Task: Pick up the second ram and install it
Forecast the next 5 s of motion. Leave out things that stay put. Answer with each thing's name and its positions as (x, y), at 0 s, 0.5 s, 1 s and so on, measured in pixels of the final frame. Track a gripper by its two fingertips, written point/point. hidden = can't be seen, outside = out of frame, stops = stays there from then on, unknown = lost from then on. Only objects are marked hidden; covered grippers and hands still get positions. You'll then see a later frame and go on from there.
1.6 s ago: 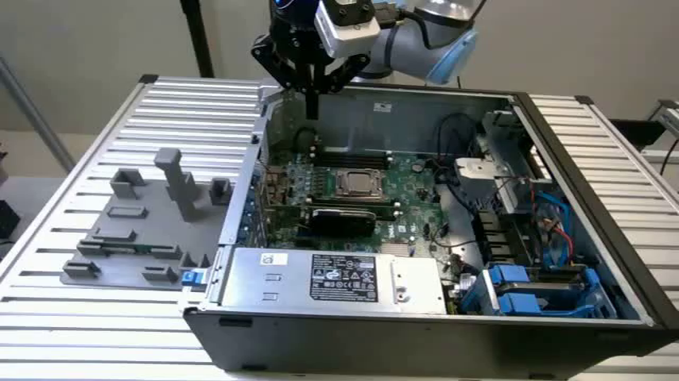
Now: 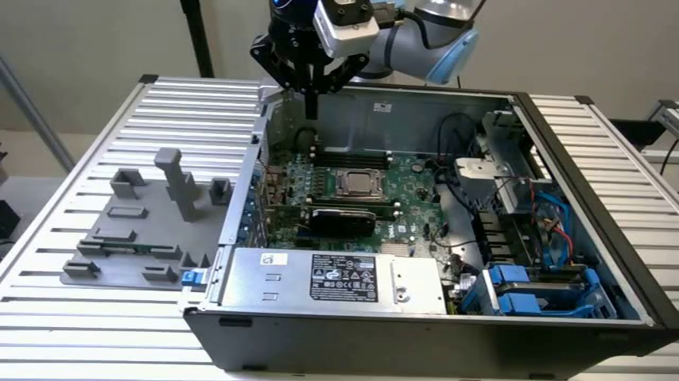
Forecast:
gripper: (314, 116)/(313, 116) (300, 117)/(299, 117) (281, 119)/(280, 119) (262, 121)/(261, 121) (243, 123)/(242, 123) (224, 125)/(223, 125) (206, 127)/(205, 127) (187, 130)/(187, 130) (169, 133)/(169, 133) (152, 137)/(151, 137) (134, 141)/(134, 140)

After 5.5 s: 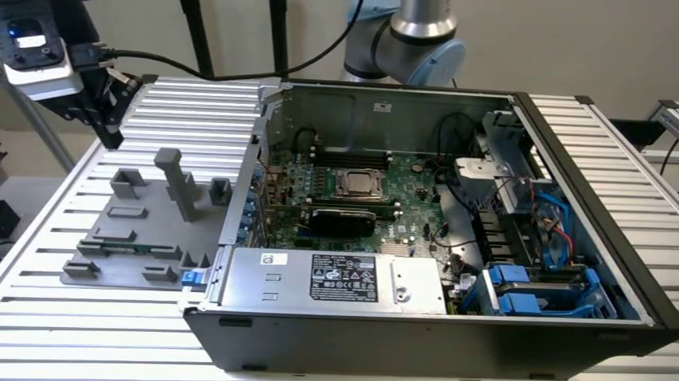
gripper: (116, 144)/(116, 144) (103, 149)/(102, 149) (96, 157)/(95, 157) stops

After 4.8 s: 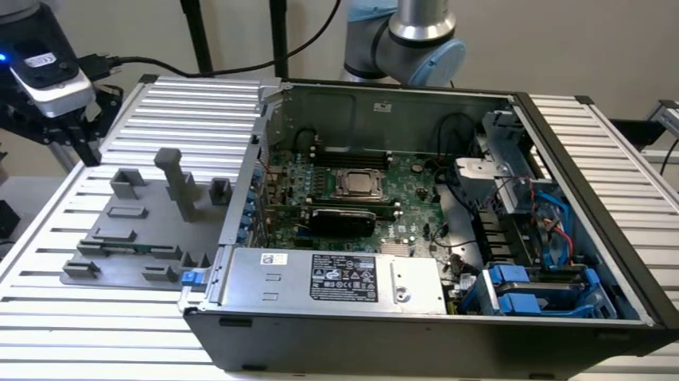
gripper: (96, 161)/(96, 161) (96, 162)/(96, 162) (96, 163)/(96, 164) (97, 165)/(96, 165) (97, 166)/(96, 166) (97, 168)/(97, 168) (98, 169)/(97, 169) (98, 171)/(97, 171) (98, 172)/(98, 172) stops

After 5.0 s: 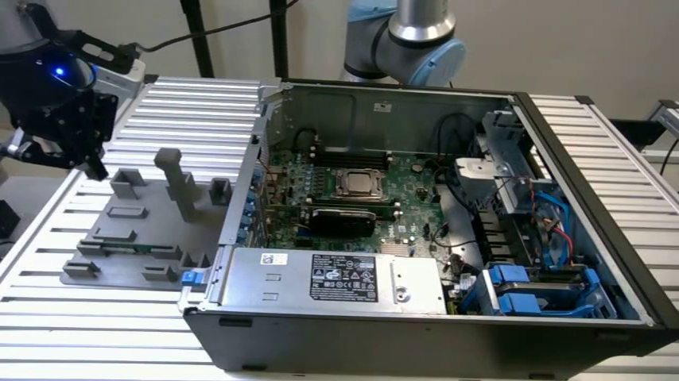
gripper: (99, 176)/(99, 176) (100, 178)/(100, 178) (101, 180)/(101, 181) (102, 184)/(102, 185) (103, 191)/(103, 191) (106, 195)/(105, 196) (113, 196)/(105, 207) (117, 200)/(107, 215) (118, 206)/(109, 222) (121, 212)/(112, 227) (124, 216)/(116, 232)

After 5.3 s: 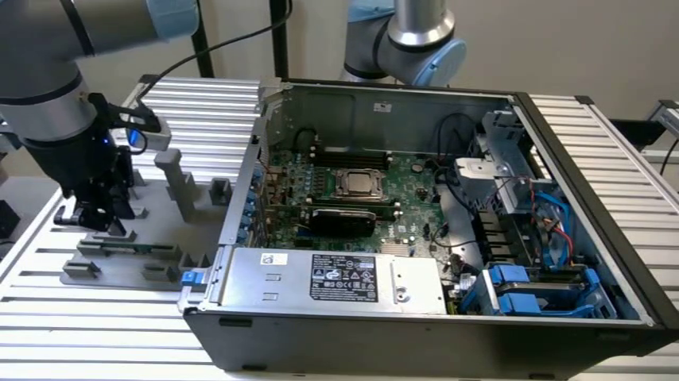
gripper: (126, 219)/(118, 235) (128, 224)/(120, 240) (130, 229)/(123, 245) (132, 234)/(125, 249) (133, 239)/(126, 254) (134, 240)/(127, 255) stops

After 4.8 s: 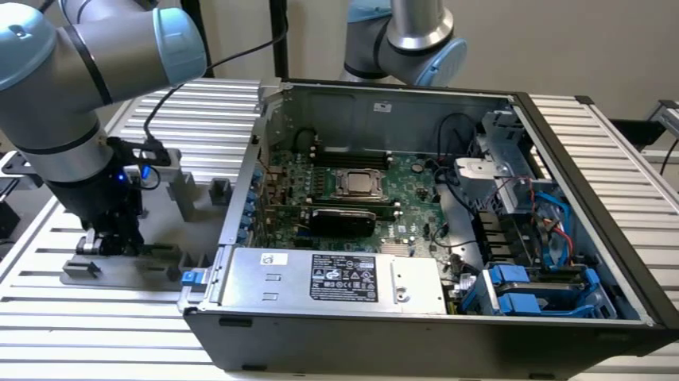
green RAM stick: (127, 248) (127, 248) (127, 248) (127, 248) (127, 248) (127, 246) (124, 242) (121, 237) (116, 226) (112, 216) (107, 205)
gripper: (135, 243)/(129, 257) (134, 246)/(130, 254) (133, 248)/(131, 252) (133, 249)/(132, 251) (133, 249)/(132, 251) (132, 248)/(131, 250) (130, 244)/(129, 246) (125, 236)/(124, 238) (119, 227)/(118, 229) (114, 216)/(113, 218) (109, 205)/(108, 207)

